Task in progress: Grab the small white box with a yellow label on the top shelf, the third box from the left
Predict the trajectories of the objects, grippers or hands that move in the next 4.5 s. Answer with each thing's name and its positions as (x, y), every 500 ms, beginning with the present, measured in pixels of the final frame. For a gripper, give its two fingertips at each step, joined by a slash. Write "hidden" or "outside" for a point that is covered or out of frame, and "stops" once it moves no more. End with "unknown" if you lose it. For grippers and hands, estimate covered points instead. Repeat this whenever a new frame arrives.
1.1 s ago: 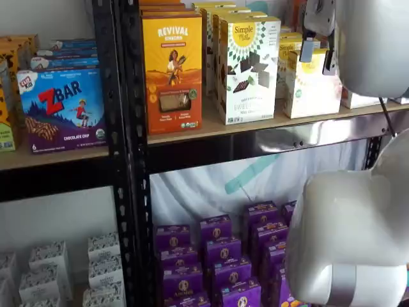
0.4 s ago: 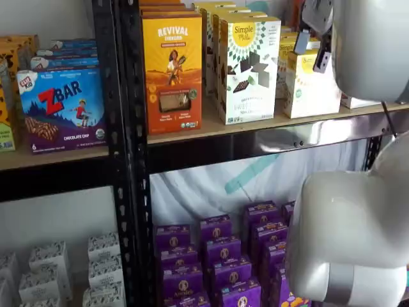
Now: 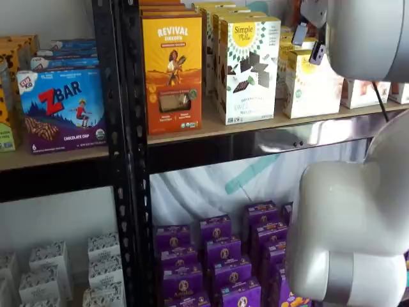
small white box with yellow label: (313, 84) (313, 84) (313, 84) (313, 84) (313, 84) (315, 84) (316, 84) (318, 85) (321, 86) (328, 94)
robot gripper: (297, 45)/(314, 63) (298, 50)/(316, 68) (301, 54)/(320, 72) (302, 56)/(320, 75) (303, 59)/(319, 77) (303, 63)/(315, 78) (304, 67)/(313, 78) (305, 68)/(312, 78) (310, 67)/(317, 77) (318, 73)/(326, 83)

